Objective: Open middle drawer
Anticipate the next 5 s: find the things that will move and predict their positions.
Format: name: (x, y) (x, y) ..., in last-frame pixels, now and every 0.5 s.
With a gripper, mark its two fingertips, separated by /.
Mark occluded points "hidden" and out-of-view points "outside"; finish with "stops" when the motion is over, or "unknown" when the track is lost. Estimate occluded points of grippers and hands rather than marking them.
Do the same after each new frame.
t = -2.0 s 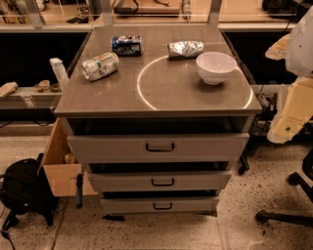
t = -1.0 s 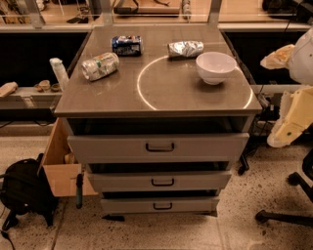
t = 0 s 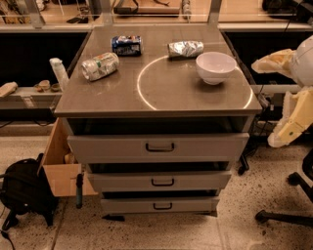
robot gripper: (253, 66)/(271, 143) (255, 79)/(272, 154) (253, 92)/(271, 163) (253, 105)/(270, 176) (254, 113)/(272, 185) (262, 123)/(275, 207) (268, 135)/(276, 226) (264, 145)/(266, 234) (256, 148)/(256, 230) (246, 139)/(248, 214) (242, 130)/(247, 195)

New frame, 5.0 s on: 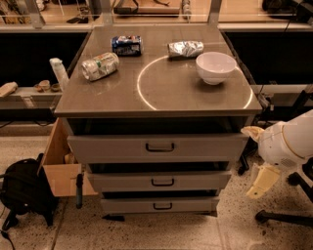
robot gripper: (242, 130)/(247, 195) (244, 133)/(246, 199) (246, 139)/(245, 203) (243, 143)/(241, 206) (243, 148)/(238, 209) (238, 149)/(234, 209) (233, 151)/(229, 209) (228, 152)/(226, 209) (226, 153)/(225, 209) (226, 156)/(224, 210) (227, 165)/(222, 216)

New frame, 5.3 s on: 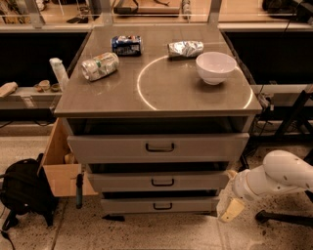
grey drawer with black handle: (160, 178) (160, 178) (160, 178) (160, 178) (160, 178) (160, 178) (160, 180) (160, 185) (160, 188) (160, 189) (160, 192)
robot gripper: (227, 171)/(221, 220) (226, 171)/(218, 219) (217, 165)/(209, 212) (214, 166)/(207, 212) (212, 167)/(204, 212) (210, 167)/(202, 210) (208, 171)/(202, 199) (205, 181)/(203, 193) (205, 187)/(203, 198) (205, 190)/(204, 200) (207, 195)/(205, 206)

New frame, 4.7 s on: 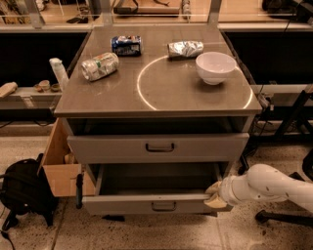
grey drawer with black handle: (160, 190) (160, 193) (160, 194) (160, 193) (160, 192) (160, 192) (160, 192) (160, 192) (160, 192) (160, 193) (160, 196)
robot gripper: (206, 192)/(204, 202) (207, 197)/(206, 207) (208, 200)/(207, 210) (208, 193)/(206, 207) (208, 179)/(204, 205) (212, 164)/(204, 204) (208, 165)/(202, 187) (207, 170)/(203, 186) (206, 176)/(204, 185) (207, 183)/(207, 187) (212, 194)/(212, 198)

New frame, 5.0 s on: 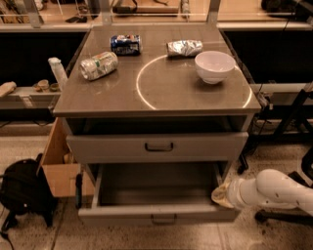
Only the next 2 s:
robot gripper: (212, 194)/(212, 198) (224, 214)/(224, 219) (234, 234)/(234, 239) stops

